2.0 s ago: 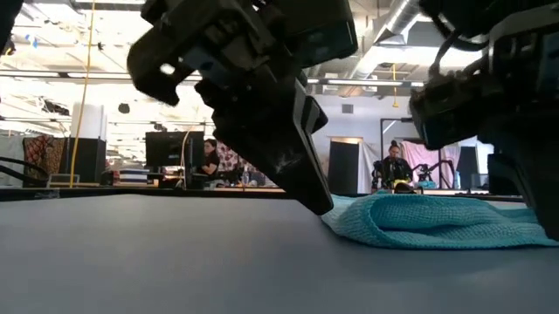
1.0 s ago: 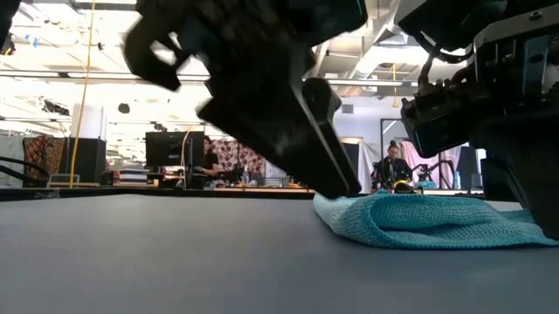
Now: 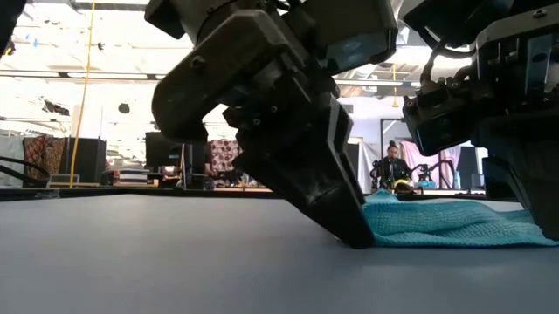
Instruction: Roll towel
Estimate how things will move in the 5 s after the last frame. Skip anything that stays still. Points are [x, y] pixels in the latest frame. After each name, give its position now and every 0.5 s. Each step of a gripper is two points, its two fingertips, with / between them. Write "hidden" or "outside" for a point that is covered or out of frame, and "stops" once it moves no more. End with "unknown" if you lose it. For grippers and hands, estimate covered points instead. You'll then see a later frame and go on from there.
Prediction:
turquoise towel: [445, 223] [444, 222] [438, 215] [440, 212] [441, 210] [441, 212] [441, 214] [441, 215] [443, 218] [442, 219] [437, 219]
robot's left gripper: [375, 209]/[373, 216] [369, 213]/[369, 213] [373, 197]/[373, 197] [376, 192]/[376, 192] [399, 170]/[399, 170] [397, 171]/[397, 171] [387, 185]/[387, 185] [390, 184]/[390, 184] [376, 195]/[376, 195] [379, 192]/[379, 192] [378, 191]/[378, 191]
robot's right gripper: [542, 247]/[541, 250] [548, 247]/[547, 250] [549, 207]/[547, 215] [557, 197]/[541, 217] [499, 98]/[477, 118] [526, 150]/[497, 150] outside/[550, 195] [544, 196]/[512, 184] [531, 116]/[496, 116] outside/[545, 210] outside/[529, 219]

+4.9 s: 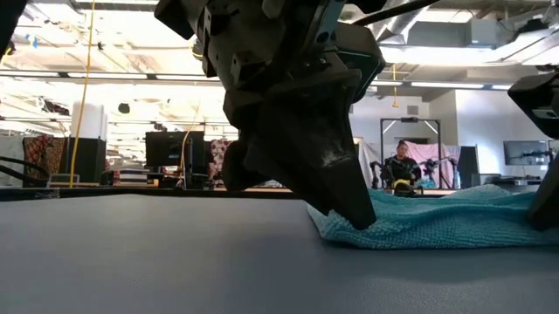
turquoise towel: [439, 220] [428, 215] [428, 212] [421, 213] [415, 214] [413, 215] [412, 215] [413, 216] [415, 219] [420, 223] [427, 228]
robot's left gripper: [377, 192]/[377, 192] [399, 176]/[399, 176] [396, 178]/[396, 178] [396, 177]/[396, 177] [408, 168]/[408, 168] [421, 159]/[421, 159] [420, 160]/[420, 160] [365, 201]/[365, 201] [353, 207]/[353, 207] [332, 219]/[332, 219] [320, 225]/[320, 225]
robot's right gripper: outside/[529, 220] [530, 235]/[502, 217] [511, 198]/[487, 183] [498, 204]/[477, 189] [494, 224]/[474, 209] [506, 252]/[482, 237] [551, 278]/[520, 262] [557, 281]/[528, 266] [556, 281]/[529, 267] outside outside

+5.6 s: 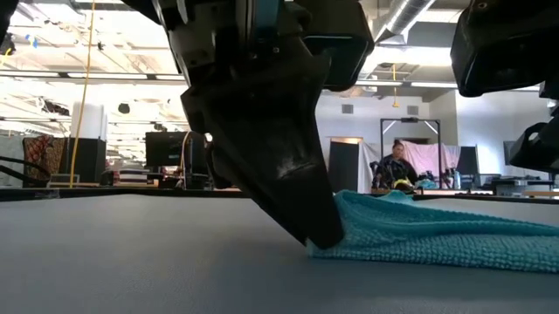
turquoise towel: [435, 235] [438, 230] [440, 228] [441, 230] [442, 232] [445, 234] [445, 230] [447, 227] [449, 230] [451, 237] [454, 243]
robot's left gripper: [318, 227]/[323, 223] [308, 161]/[308, 151] outside [403, 164]/[408, 172] [380, 171]/[384, 181] [356, 209]/[355, 224] [317, 242]/[316, 247] [315, 250]/[315, 250] [349, 229]/[349, 229] [362, 209]/[362, 209] [359, 219]/[359, 219]

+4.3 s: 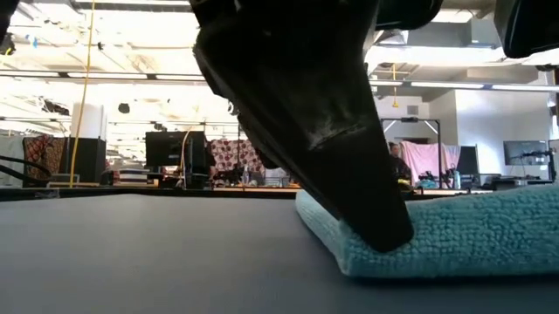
turquoise towel: [450, 234] [452, 240] [451, 246] [446, 248] [447, 248] [447, 248] [447, 249] [447, 249] [447, 249] [443, 256] [439, 261]
robot's left gripper: [340, 228]/[340, 228] [377, 199]/[377, 199] [361, 225]/[361, 225] [350, 226]/[350, 226] [343, 229]/[343, 229] [343, 228]/[343, 228] [343, 229]/[343, 229] [344, 229]/[344, 229] [344, 229]/[344, 229] [346, 229]/[346, 229] [350, 222]/[350, 222]

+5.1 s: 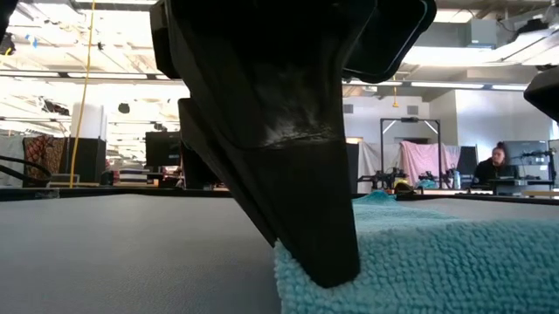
turquoise towel: [438, 262] [441, 263] [444, 256] [438, 254] [438, 254] [438, 260] [438, 256] [434, 244] [431, 254] [424, 259] [419, 259]
robot's left gripper: [345, 223]/[345, 223] [384, 196]/[384, 196] [469, 167]/[545, 90] [473, 149]/outside outside [392, 241]/[416, 247] [332, 246]/[340, 264] [331, 230]/[344, 245] [308, 263]/[308, 264] [342, 266]/[342, 266] [355, 251]/[355, 251]

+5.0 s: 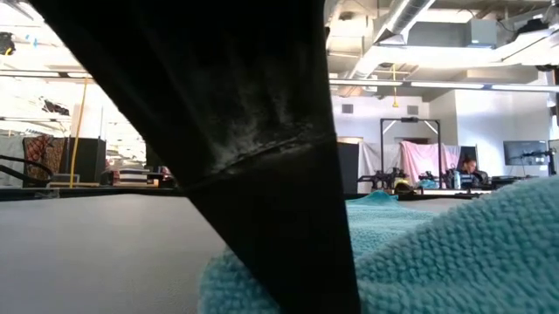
turquoise towel: [419, 259] [419, 259] [419, 259] [427, 260] [429, 261] [430, 260] [431, 255] [431, 250] [439, 246] [457, 245] [470, 246]
robot's left gripper: [355, 251]/[355, 251] [360, 249]/[360, 249] [364, 246]/[364, 246] [389, 235]/[389, 235] [394, 231]/[394, 231] [396, 230]/[396, 230] [378, 243]/[378, 243] [364, 243]/[364, 243] [374, 221]/[374, 221] [386, 169]/[386, 169] [386, 173]/[386, 173]

